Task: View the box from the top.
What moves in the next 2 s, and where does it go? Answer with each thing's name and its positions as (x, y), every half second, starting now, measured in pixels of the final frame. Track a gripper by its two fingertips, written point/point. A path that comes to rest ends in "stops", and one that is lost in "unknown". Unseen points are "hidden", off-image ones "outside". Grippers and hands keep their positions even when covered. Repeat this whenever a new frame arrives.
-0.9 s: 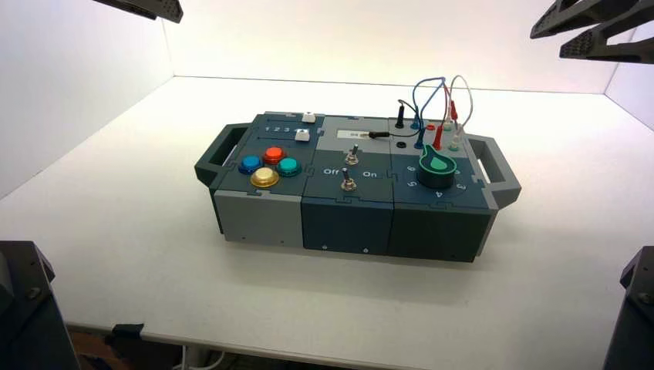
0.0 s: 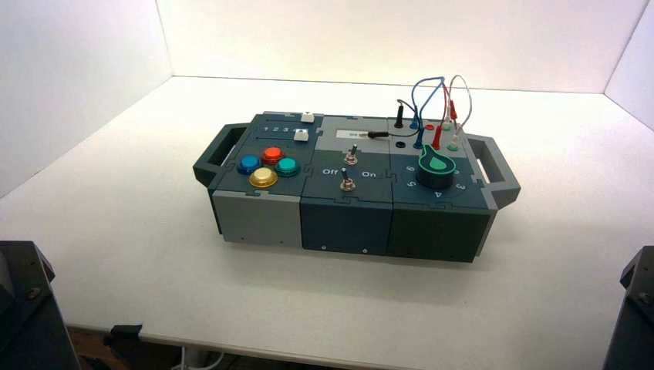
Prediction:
robot's left gripper: outside outside outside (202, 1)/(235, 1) (208, 10)/(242, 11)
robot's right gripper: outside outside outside outside (481, 8)/outside

